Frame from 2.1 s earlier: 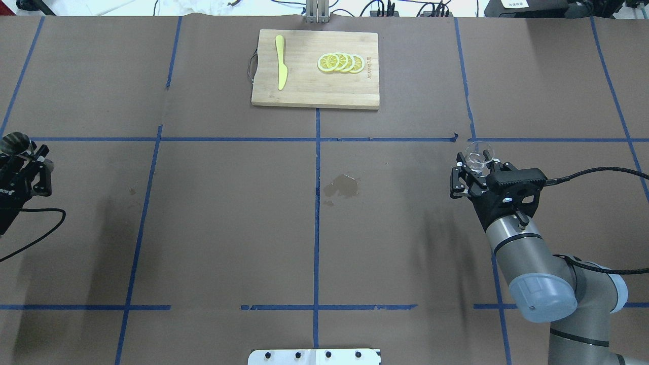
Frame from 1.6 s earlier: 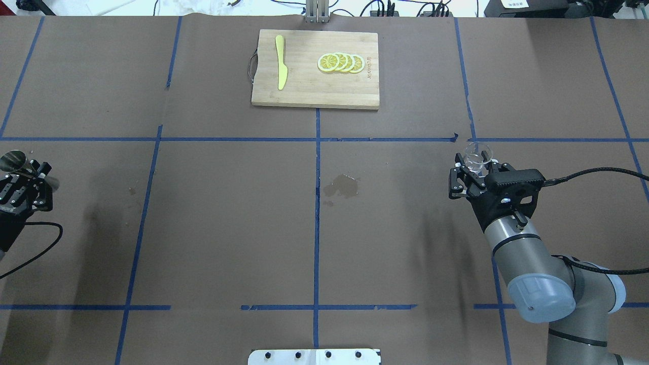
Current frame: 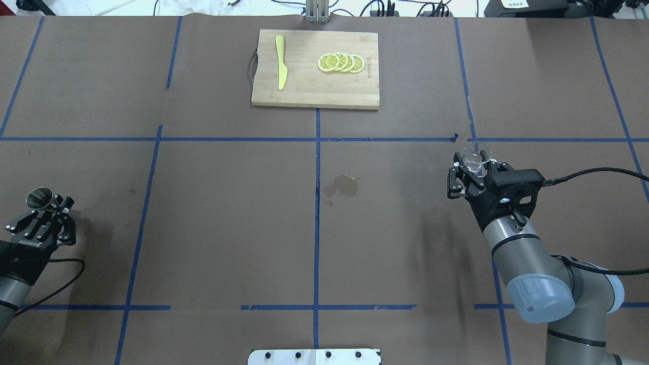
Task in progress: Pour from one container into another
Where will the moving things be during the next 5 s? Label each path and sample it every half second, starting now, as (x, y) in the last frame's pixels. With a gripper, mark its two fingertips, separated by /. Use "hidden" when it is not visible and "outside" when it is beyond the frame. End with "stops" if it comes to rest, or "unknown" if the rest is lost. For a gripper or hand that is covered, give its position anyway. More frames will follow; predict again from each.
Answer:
steel jigger: (55, 207) (61, 212) (61, 216) stops
robot's left gripper: (62, 197)/(71, 199) (69, 203)/(77, 205) (71, 206)/(79, 208) (62, 206)/(86, 212) (53, 208)/(90, 216) (53, 215)/(89, 223) (40, 222)/(76, 231) (33, 233)/(69, 243) (10, 240)/(45, 250) outside/(11, 241) outside

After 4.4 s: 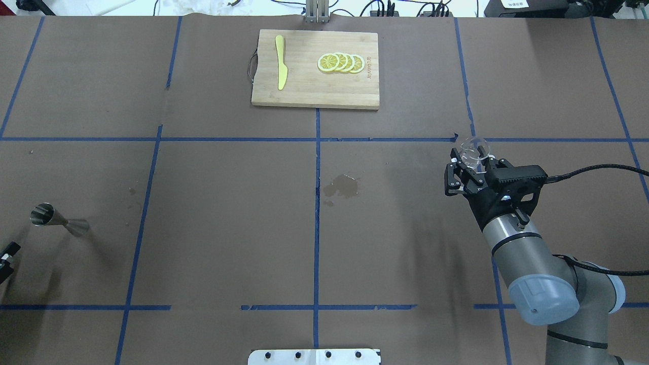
small clear glass cup: (473, 154) (473, 154) (473, 154) (473, 155) (472, 157) (470, 164) (471, 175) (473, 181) (473, 185) (474, 189) (476, 192)
robot's left gripper: outside/(16, 244) outside outside outside/(27, 133) outside/(2, 92) outside outside outside outside outside outside
robot's right gripper: (454, 148)/(477, 146) (454, 148)/(477, 146) (454, 149)/(477, 147) (454, 149)/(477, 147) (453, 150)/(476, 148) (454, 157)/(476, 156) (457, 166)/(477, 164) (458, 174)/(478, 173) (460, 179)/(480, 177) (459, 181)/(479, 179) (456, 183)/(479, 181)

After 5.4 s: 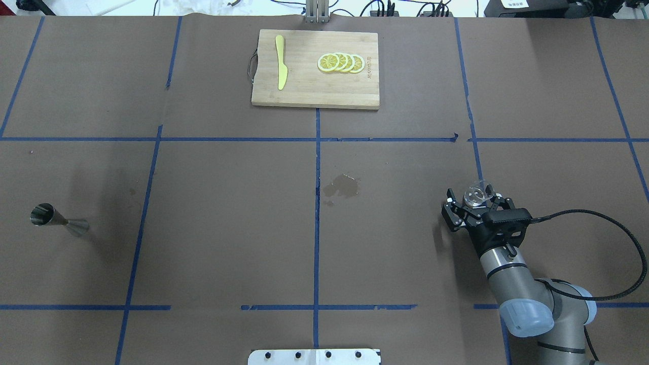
robot's right gripper: (449, 188)/(485, 185) (453, 191)/(489, 187) (461, 207)/(498, 202) (490, 222)/(526, 215) (521, 223)/(556, 216) (538, 206)/(574, 200) (568, 175)/(603, 169) (614, 143)/outside outside outside outside

